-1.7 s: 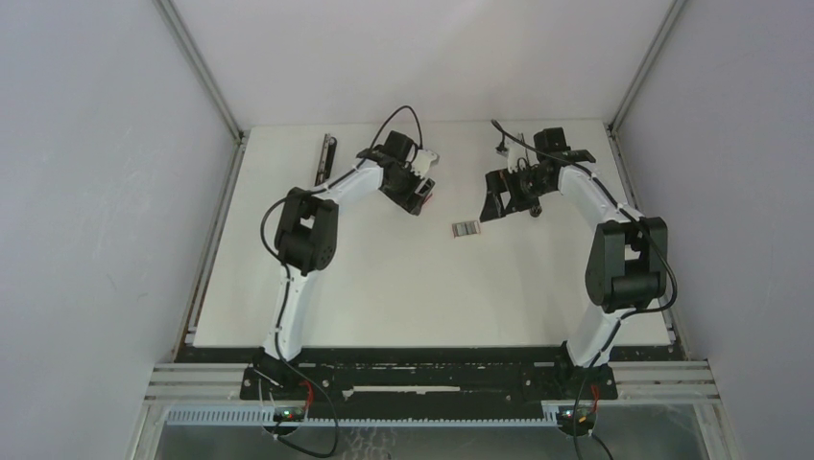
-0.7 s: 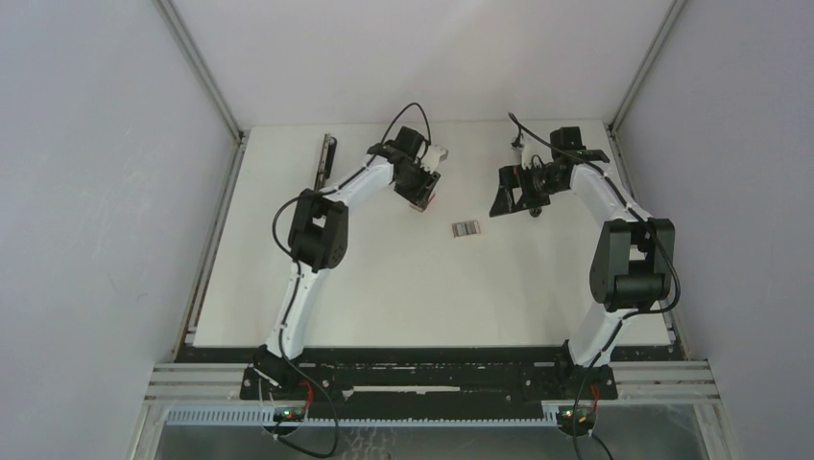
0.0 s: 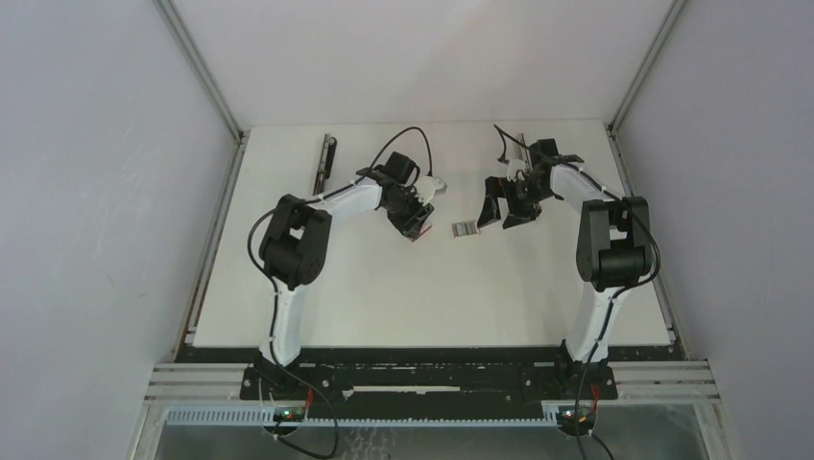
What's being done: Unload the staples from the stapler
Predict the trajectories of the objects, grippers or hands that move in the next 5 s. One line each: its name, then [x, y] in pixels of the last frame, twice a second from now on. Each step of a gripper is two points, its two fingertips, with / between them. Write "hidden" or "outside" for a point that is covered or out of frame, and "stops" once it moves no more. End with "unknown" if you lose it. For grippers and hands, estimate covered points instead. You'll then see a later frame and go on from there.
red and white staple box sleeve: [417, 227] [426, 234] [435, 240] stops
robot's left gripper: [410, 229]/[418, 238] [419, 234]/[425, 246] [428, 238]/[432, 251] stops
robot's right gripper: [479, 225]/[503, 226] [476, 216]/[499, 222] [474, 212]/[493, 220] [473, 218]/[487, 225] [475, 223]/[482, 226] [474, 225]/[479, 226] [474, 225]/[476, 226] stops

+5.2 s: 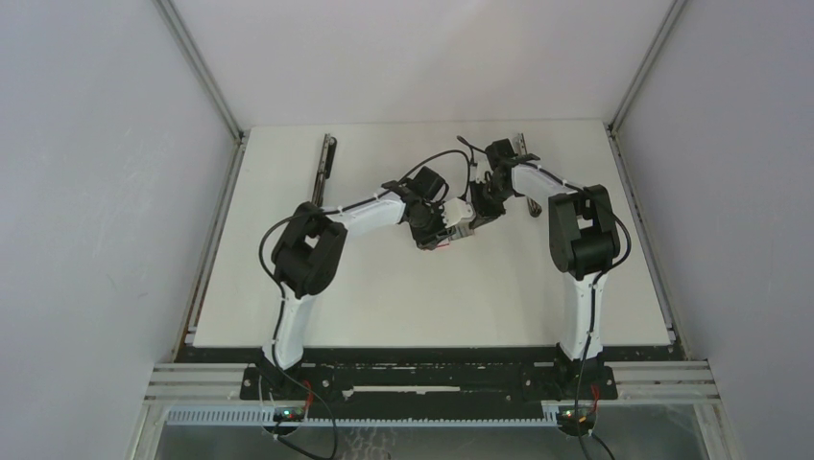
small tray of staples: [460, 231] [460, 233] [460, 234] [459, 234] [456, 235] [453, 236] [448, 237] [445, 238] stops
robot's right gripper: [470, 227]/[471, 227] [470, 229]/[470, 229] [470, 230]/[470, 230] [469, 230]/[469, 230] [466, 232]/[466, 232] [463, 232]/[463, 232] [456, 233]/[456, 233] [452, 236]/[455, 236] [455, 235]/[461, 236] [447, 237]/[453, 239] [443, 240]/[448, 241]

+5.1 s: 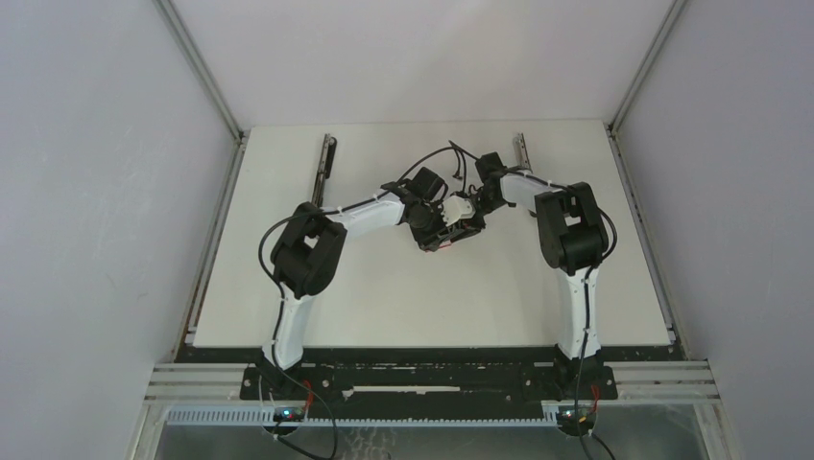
robot's left gripper: [432, 238]/[437, 250] [432, 238]/[437, 250] [431, 235]/[437, 249] [429, 231]/[439, 251] [419, 220]/[430, 242] [402, 236]/[415, 248] [413, 241]/[420, 246] [420, 240]/[422, 241] [419, 238]/[421, 239] [414, 227]/[419, 229] [354, 167]/[382, 180]
robot's right gripper: [443, 240]/[448, 241] [447, 237]/[453, 239] [439, 224]/[462, 230] [440, 225]/[465, 229] [442, 225]/[465, 228] [446, 230]/[457, 233] [442, 233]/[452, 236] [438, 236]/[448, 238] [436, 237]/[447, 239] [437, 235]/[450, 238] [476, 197]/[504, 195]

